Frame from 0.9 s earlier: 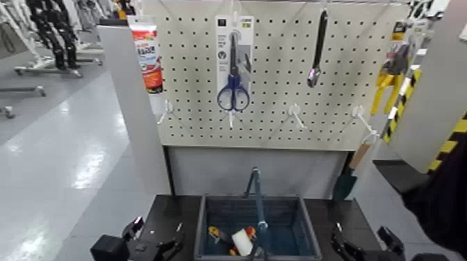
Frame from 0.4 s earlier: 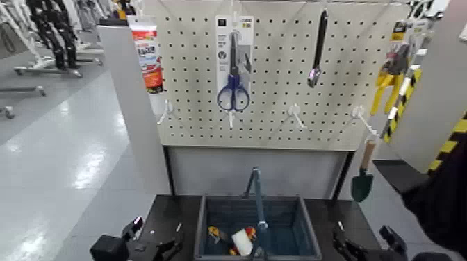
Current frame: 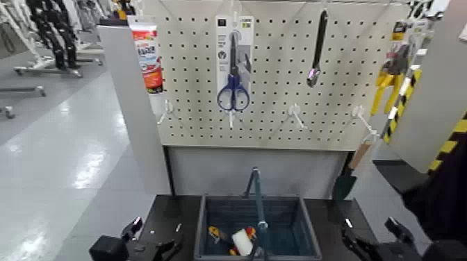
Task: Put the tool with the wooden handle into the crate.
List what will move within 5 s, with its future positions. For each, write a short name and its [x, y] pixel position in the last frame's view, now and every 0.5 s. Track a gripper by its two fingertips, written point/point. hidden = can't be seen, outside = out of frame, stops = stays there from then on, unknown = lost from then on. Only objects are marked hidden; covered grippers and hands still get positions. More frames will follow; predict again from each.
green trowel with wooden handle: [350, 173] [362, 173] [353, 174] [353, 174] [354, 174] [357, 173] [357, 173] [353, 173] [359, 173] [360, 173] [364, 172]
robot's right gripper: [344, 227]/[388, 223] [364, 219]/[405, 212] [377, 205]/[415, 194] [382, 192]/[418, 177] [381, 184]/[413, 169] [373, 180]/[400, 165] [361, 176]/[385, 161] [351, 169]/[371, 155] [350, 160]/[357, 155] stops

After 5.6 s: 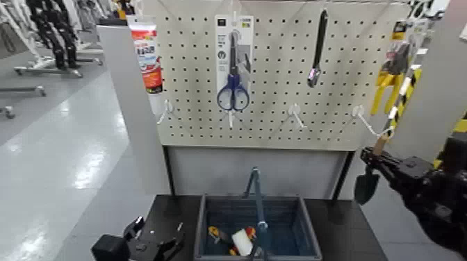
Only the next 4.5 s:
green trowel with wooden handle: [370, 172] [369, 173] [358, 168] [335, 175] [315, 184] [298, 197] [284, 222] [286, 233] stops
robot's right gripper: [364, 155]/[366, 154] [366, 155]/[368, 154] [358, 149]/[360, 148] [339, 151]/[341, 151] [312, 167]/[313, 167] [296, 181]/[297, 181] [287, 188]/[292, 188] [290, 190]/[306, 186] [298, 186]/[325, 180] [317, 193]/[355, 188]

